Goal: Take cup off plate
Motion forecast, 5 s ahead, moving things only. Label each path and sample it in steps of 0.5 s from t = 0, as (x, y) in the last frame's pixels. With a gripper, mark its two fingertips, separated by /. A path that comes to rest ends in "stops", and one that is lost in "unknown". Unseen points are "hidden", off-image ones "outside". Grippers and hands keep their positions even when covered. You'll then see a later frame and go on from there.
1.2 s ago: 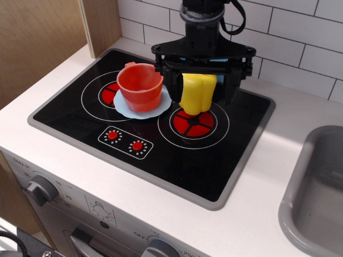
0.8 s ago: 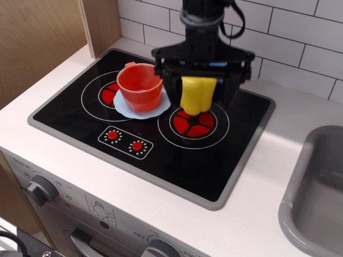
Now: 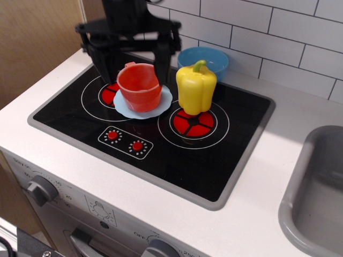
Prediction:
red cup: (140, 87) (140, 87) (140, 87) (140, 87) (140, 87) (147, 88) (140, 77) (115, 68) (87, 64) (76, 73) (71, 82)
black gripper: (109, 84)/(162, 84) (95, 68)/(142, 61) (95, 64)/(139, 53) (101, 72)/(143, 61) (110, 86)/(149, 74) (128, 79)/(145, 74) (121, 68)/(136, 64) (97, 59)/(113, 54) (72, 54)/(89, 49) (68, 62)/(85, 58) (68, 70)/(85, 67)

